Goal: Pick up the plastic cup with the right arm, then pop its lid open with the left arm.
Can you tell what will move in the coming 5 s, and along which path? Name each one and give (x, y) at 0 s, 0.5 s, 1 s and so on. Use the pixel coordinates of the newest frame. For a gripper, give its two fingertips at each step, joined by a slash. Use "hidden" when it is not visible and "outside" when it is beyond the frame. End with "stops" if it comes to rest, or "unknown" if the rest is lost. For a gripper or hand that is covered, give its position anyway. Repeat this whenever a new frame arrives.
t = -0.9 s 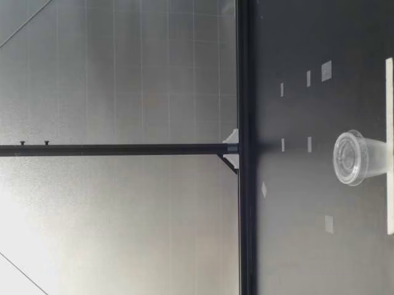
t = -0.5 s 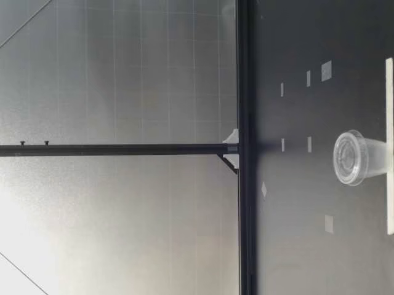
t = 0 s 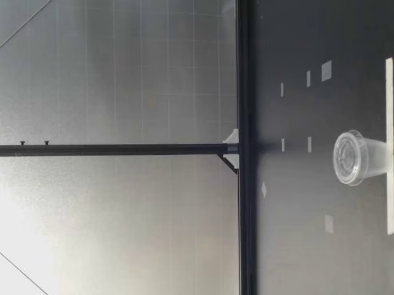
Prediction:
clear plastic cup with lid: (360, 158) (360, 158) (360, 158) (360, 158) (360, 158) (359, 153) (356, 155) (362, 158) (366, 159) (338, 151) (184, 116)
left gripper: outside (233, 212)/(227, 211) (255, 204)/(248, 204) (293, 191)/(285, 191) (331, 178)/(321, 178) (344, 174)/(335, 175) (348, 173)/(338, 174) (355, 175)/(345, 175) (343, 176)/(333, 176) (301, 177)/(302, 175) (158, 173)/(213, 167)
right gripper: outside (220, 41)/(214, 49) (256, 59)/(246, 65) (317, 90)/(300, 92) (377, 120)/(353, 119) (381, 129)/(356, 128) (380, 144)/(354, 140) (385, 153)/(359, 149) (390, 154)/(364, 149) (363, 148)/(341, 144) (208, 117)/(203, 122)

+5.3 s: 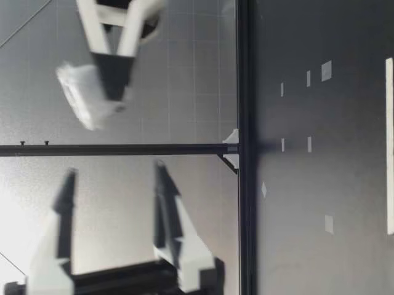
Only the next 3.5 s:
clear plastic cup with lid: (92, 95) (115, 105) (137, 115) (153, 118) (148, 104) (118, 100) (118, 100) (119, 94)
left gripper: (72, 170)/(159, 162) (58, 169)/(150, 162) (44, 167)/(140, 162) (44, 170)/(133, 163) (76, 183)/(131, 168) (165, 193)/(166, 176) stops
right gripper: (114, 99)/(120, 109) (148, 113)/(145, 117) (181, 126)/(170, 126) (197, 132)/(186, 131) (169, 119)/(179, 125) (132, 113)/(150, 121) (133, 113)/(150, 121) (137, 108)/(149, 119)

